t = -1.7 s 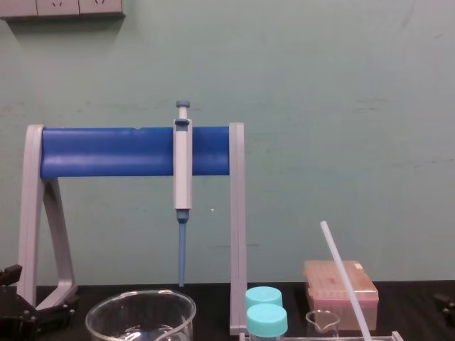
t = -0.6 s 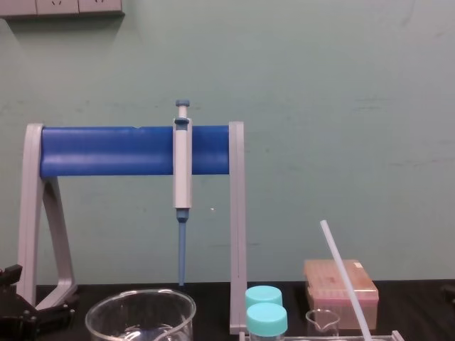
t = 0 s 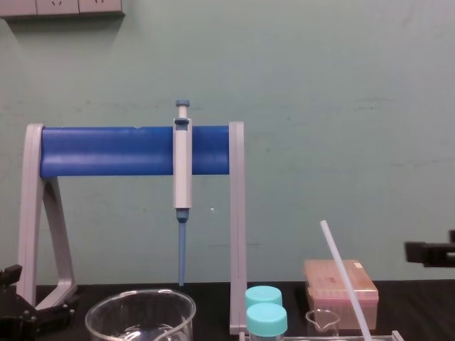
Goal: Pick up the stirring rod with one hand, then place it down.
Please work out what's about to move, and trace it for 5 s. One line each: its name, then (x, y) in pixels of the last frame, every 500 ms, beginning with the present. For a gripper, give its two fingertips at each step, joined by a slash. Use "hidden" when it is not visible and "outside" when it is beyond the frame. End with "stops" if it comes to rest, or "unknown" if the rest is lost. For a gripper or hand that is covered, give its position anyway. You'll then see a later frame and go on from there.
white stirring rod: (352, 297) (352, 297) (352, 297) (352, 297) (352, 297) (352, 297) (352, 297) (354, 296) (361, 292) (370, 287) (376, 256)
right gripper: (408, 253)/(406, 249) (379, 257)/(382, 252) (350, 262)/(357, 256) (326, 265)/(338, 259) (309, 267)/(325, 259) (307, 276)/(323, 266) (312, 277)/(326, 269) (323, 278)/(330, 274) (331, 274)/(334, 272) (339, 265)/(342, 264) (345, 223)/(347, 221)

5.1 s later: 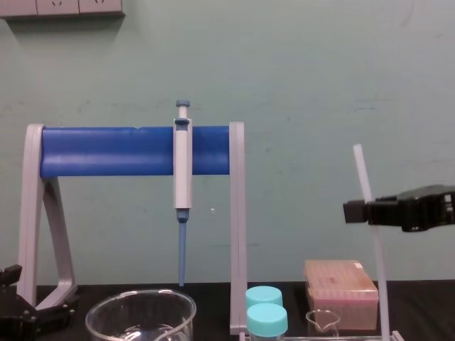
white stirring rod: (378, 249) (398, 206) (405, 190) (404, 191) (404, 192) (404, 192) (404, 192) (404, 192) (406, 183) (392, 192) (376, 225)
right gripper: (346, 213)/(348, 211) (367, 168)/(370, 166) (375, 151)/(378, 149) (374, 153)/(376, 151) (373, 153)/(376, 151) (373, 153)/(376, 151) (373, 153)/(376, 151) (373, 153)/(376, 151) (377, 143)/(379, 141) (367, 152)/(369, 151) (349, 185)/(352, 184)

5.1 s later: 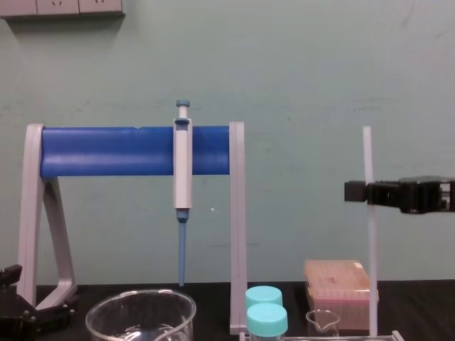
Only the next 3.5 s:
white stirring rod: (373, 232) (368, 256) (368, 272) (366, 285) (365, 290) (361, 293) (358, 295) (355, 296)
right gripper: (346, 192)/(348, 190) (339, 217)/(342, 215) (340, 239)/(343, 237) (339, 257)/(342, 255) (337, 264)/(342, 261) (337, 264)/(349, 257) (373, 256)/(378, 252) (408, 249)/(407, 246)

